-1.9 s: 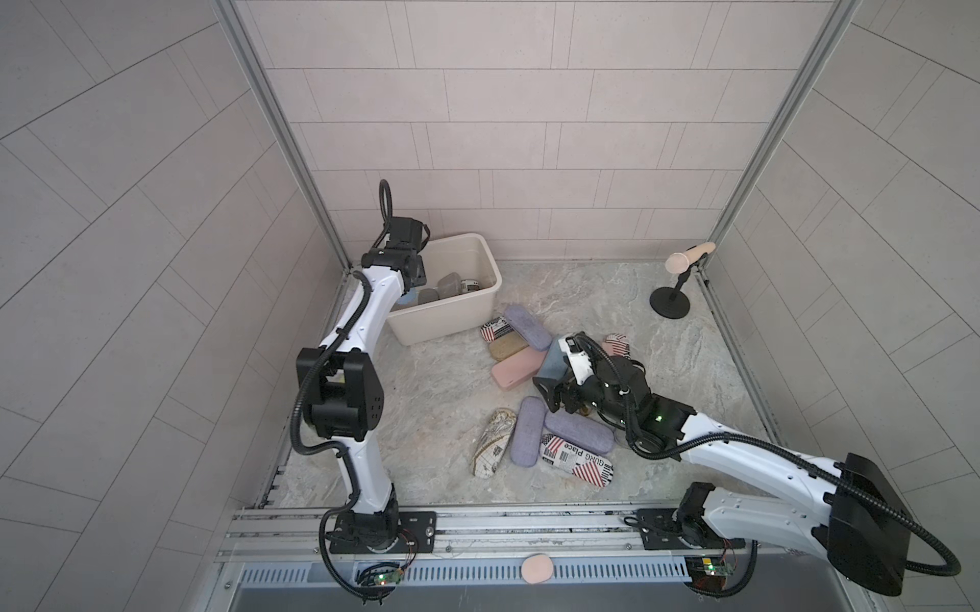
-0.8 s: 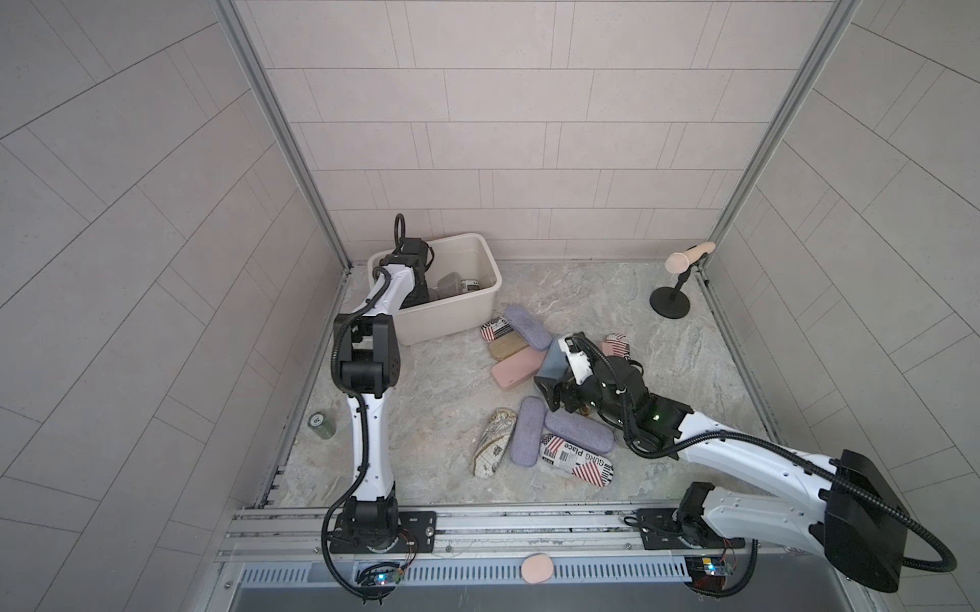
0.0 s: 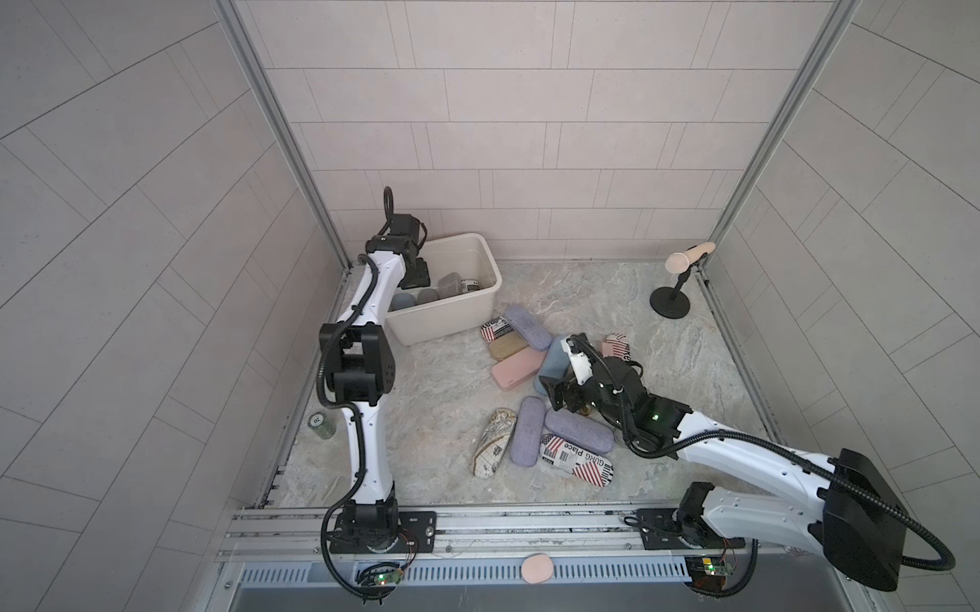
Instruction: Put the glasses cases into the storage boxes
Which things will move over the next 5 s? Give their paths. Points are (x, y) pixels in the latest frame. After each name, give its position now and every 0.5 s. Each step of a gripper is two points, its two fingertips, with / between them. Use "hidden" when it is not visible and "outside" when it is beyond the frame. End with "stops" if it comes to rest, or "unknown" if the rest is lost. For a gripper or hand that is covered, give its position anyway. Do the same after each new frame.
beige map-print glasses case: (493, 442) (493, 442) (493, 442) (493, 442) (493, 443) (487, 444) (479, 437) (469, 416) (467, 383) (469, 315) (470, 279)
left gripper: (398, 286)/(427, 283) (430, 301)/(452, 298) (473, 425)/(493, 427) (481, 444)/(511, 450) (480, 444)/(509, 450) (473, 443)/(502, 447) (464, 435)/(492, 437) (457, 418)/(481, 418) (456, 385)/(482, 384) (459, 313)/(482, 310) (459, 272)/(480, 269)
right gripper: (541, 379)/(554, 409) (550, 373)/(562, 404) (563, 364)/(571, 396) (560, 367)/(570, 398) (560, 367)/(570, 398) (560, 367)/(570, 399) (556, 370)/(568, 402) (542, 382)/(558, 411) (530, 389)/(551, 419) stops

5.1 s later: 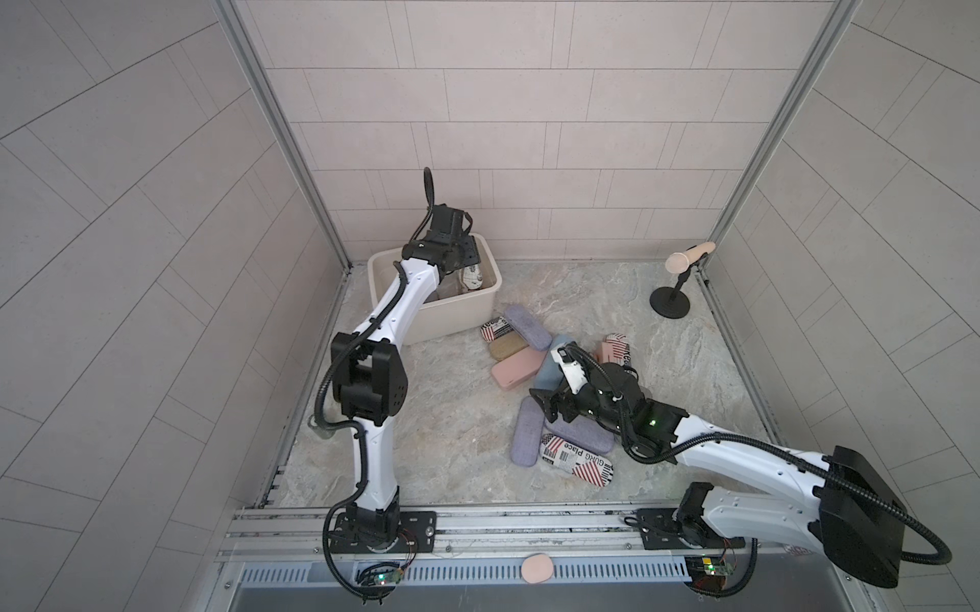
cream plastic storage box: (435, 288) (435, 288) (435, 288) (435, 288) (435, 288) (435, 288) (435, 288) (427, 294) (413, 322) (407, 332) (407, 332)
blue glasses case: hidden (403, 304) hidden (403, 304) hidden (403, 304) (403, 304) (395, 312) (379, 345) (378, 360) hidden
beige map-print glasses case: (470, 274) (472, 282) (472, 282) (472, 282) (472, 282) (472, 282) (472, 282) (462, 286) (447, 312) (444, 320) (444, 320)
left gripper: (459, 266)/(479, 263) (462, 285)/(487, 282) (459, 270)/(485, 265) (434, 257)/(457, 252) (429, 293)/(452, 290) (394, 288)/(412, 282) (372, 306)/(392, 297) (369, 320)/(384, 314) (358, 356)/(374, 349) (369, 375)/(386, 369) (413, 380)/(434, 378)
right gripper: (530, 392)/(550, 421) (530, 392)/(550, 421) (530, 394)/(550, 422) (529, 394)/(549, 422) (528, 390)/(548, 419) (527, 390)/(547, 419) (527, 390)/(547, 419) (528, 389)/(548, 418) (532, 384)/(550, 414) (539, 380)/(554, 411) (554, 371)/(565, 401)

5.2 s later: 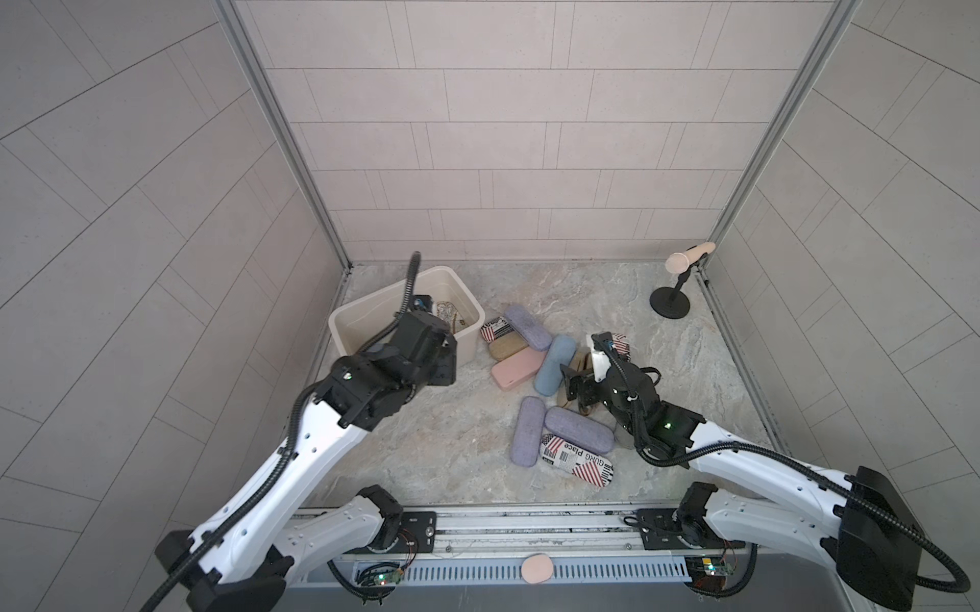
purple glasses case: (528, 431) (528, 431) (528, 431) (522, 427) (503, 407) (469, 355) (441, 312) (436, 303) (435, 302) (441, 307) (449, 316)
left gripper: (430, 382)/(453, 381) (485, 417)/(512, 421) (513, 436)/(546, 444) (510, 434)/(539, 441) (494, 413)/(522, 418) (461, 358)/(488, 357) (433, 311)/(459, 306) (427, 302)/(452, 295) (427, 302)/(452, 294) (431, 307)/(456, 296) (438, 316)/(463, 304)
right gripper: (560, 367)/(570, 398) (580, 361)/(585, 392) (586, 363)/(590, 392) (584, 363)/(588, 392) (572, 365)/(578, 396) (559, 369)/(568, 399) (550, 371)/(562, 402) (556, 369)/(567, 401) stops

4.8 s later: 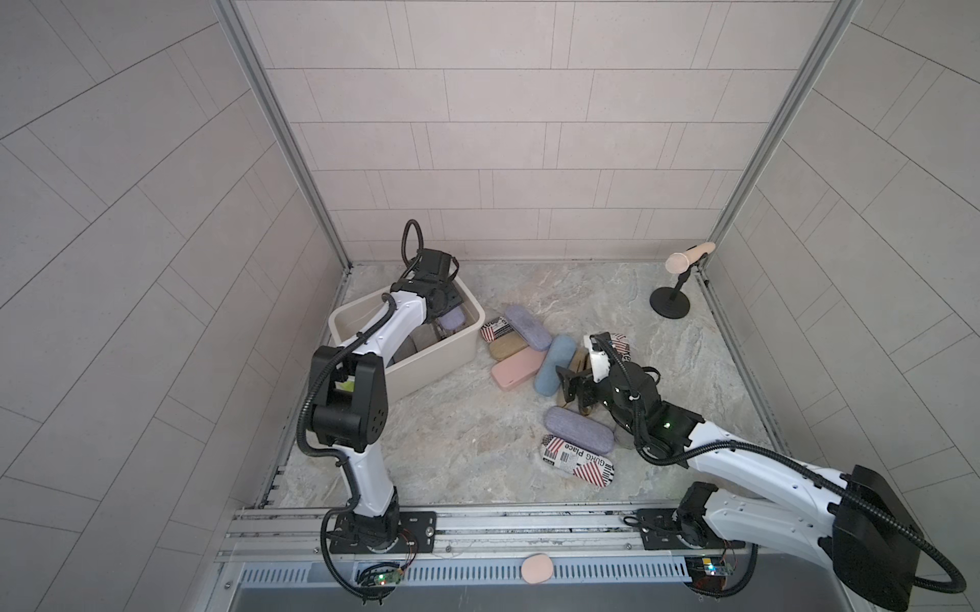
left gripper: (438, 314)/(462, 301) (438, 320)/(464, 308) (435, 308)/(465, 295) (437, 311)/(466, 300) (439, 314)/(467, 304) (460, 340)/(484, 334) (496, 362)/(520, 362) (528, 347)/(554, 346) (527, 329)/(557, 321) (518, 330)/(545, 320) (514, 334)/(541, 323)
right gripper: (557, 367)/(567, 401) (557, 367)/(567, 401) (557, 367)/(567, 401) (556, 366)/(564, 399) (554, 366)/(562, 396) (565, 360)/(570, 389) (578, 360)/(581, 389) stops

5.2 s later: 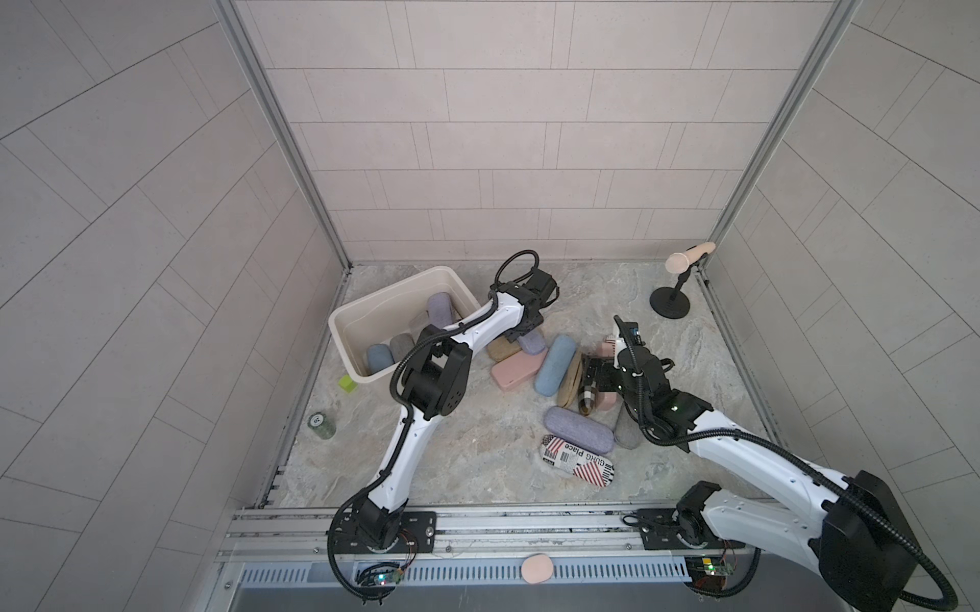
purple glasses case: (441, 317) (441, 317) hidden hidden (439, 319) (432, 327) (428, 331) (423, 334) (417, 336) stops
purple glasses case: (525, 330) (528, 321) (518, 314) (476, 305) (445, 302) (444, 315) (443, 319) stops
left gripper: (513, 335)/(539, 324) (517, 323)/(544, 315) (511, 314)/(538, 309) (467, 303)/(493, 298) (435, 300)/(461, 292) (435, 318)/(461, 307) (433, 324)/(463, 311) (432, 318)/(464, 305) (433, 312)/(463, 299) (456, 329)/(480, 320) (508, 357)/(532, 356)
right gripper: (583, 358)/(585, 389) (578, 359)/(581, 390) (562, 367)/(569, 397) (553, 373)/(563, 402) (553, 373)/(563, 402) (553, 373)/(563, 402) (553, 373)/(563, 402) (553, 373)/(563, 402) (557, 370)/(566, 401) (567, 365)/(574, 396) (588, 360)/(590, 391)

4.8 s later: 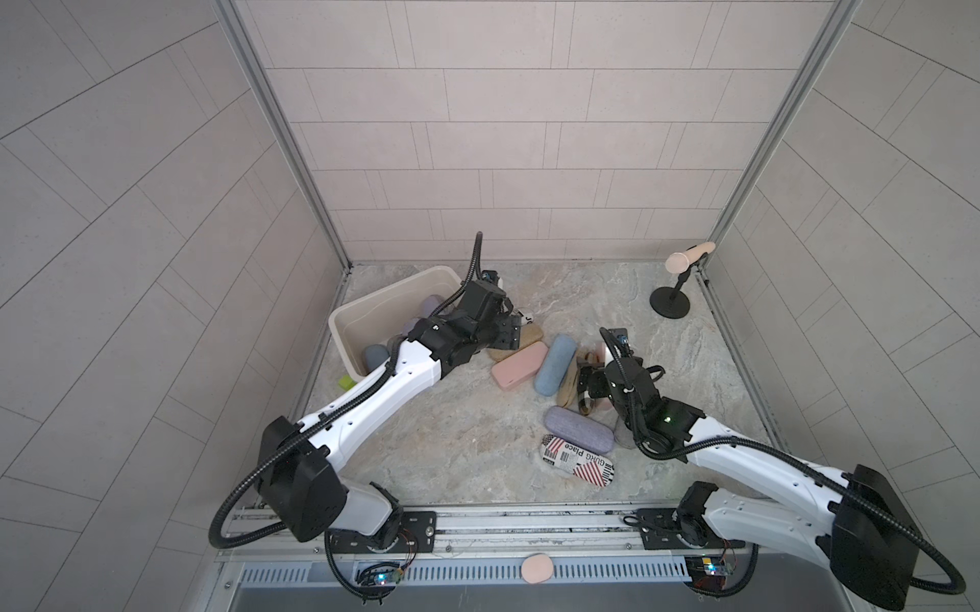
blue glasses case: (554, 366) (554, 366) (557, 369) (559, 373) (548, 378) hidden hidden (497, 329) (456, 294) hidden hidden
left gripper: (495, 347)/(519, 344) (534, 376)/(557, 379) (542, 376)/(567, 382) (550, 376)/(576, 384) (536, 390)/(557, 398) (513, 410)/(534, 418) (499, 408)/(520, 414) (484, 374)/(506, 377) (452, 340)/(474, 338) (438, 335)/(463, 324) (430, 332)/(456, 315)
right gripper: (577, 361)/(582, 393) (609, 356)/(605, 386) (609, 356)/(605, 386) (609, 356)/(605, 386) (609, 356)/(605, 386) (608, 358)/(603, 387) (596, 361)/(595, 390) (565, 367)/(572, 398) stops

